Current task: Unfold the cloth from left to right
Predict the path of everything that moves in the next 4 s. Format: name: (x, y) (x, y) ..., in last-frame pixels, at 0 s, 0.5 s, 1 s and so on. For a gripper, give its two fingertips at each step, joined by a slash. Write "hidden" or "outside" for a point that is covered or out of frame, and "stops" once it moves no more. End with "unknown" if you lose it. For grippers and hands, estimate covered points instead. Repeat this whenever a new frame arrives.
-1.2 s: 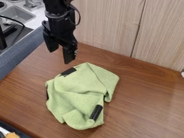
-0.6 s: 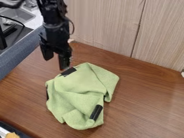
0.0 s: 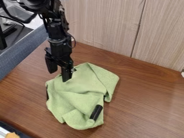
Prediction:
green cloth: (81, 95) (81, 95) (80, 93) (76, 88) (77, 85) (82, 89) (86, 95) (87, 99) (87, 100)
black robot gripper: (53, 72)/(66, 81) (56, 76)/(64, 82) (56, 76)/(62, 80) (56, 67)/(60, 69) (73, 58)/(77, 61) (94, 84)/(98, 86) (111, 122)/(114, 125) (114, 130)/(118, 135) (108, 122)/(122, 137)

